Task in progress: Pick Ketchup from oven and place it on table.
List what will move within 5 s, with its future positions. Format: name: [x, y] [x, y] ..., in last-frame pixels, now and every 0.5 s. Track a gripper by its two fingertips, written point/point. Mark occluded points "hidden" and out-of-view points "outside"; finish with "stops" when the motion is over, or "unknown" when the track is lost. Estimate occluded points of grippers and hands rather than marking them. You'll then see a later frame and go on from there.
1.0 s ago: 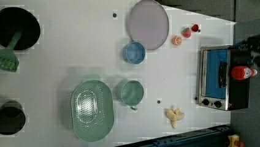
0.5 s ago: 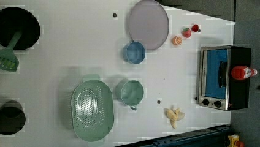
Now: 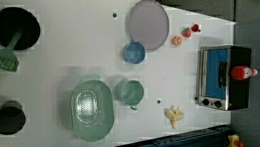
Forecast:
red ketchup bottle: [243, 73] [243, 73] [243, 73] [243, 73] [244, 74] [247, 74] [252, 70] [257, 66] [253, 55] [207, 62] [193, 68]
black robot gripper: outside outside outside [248, 65]/[248, 84] [248, 67]/[248, 83] [249, 67]/[249, 81] [251, 64]/[252, 78] outside [248, 48]/[259, 60] [199, 62]/[212, 72] [186, 67]/[199, 77]

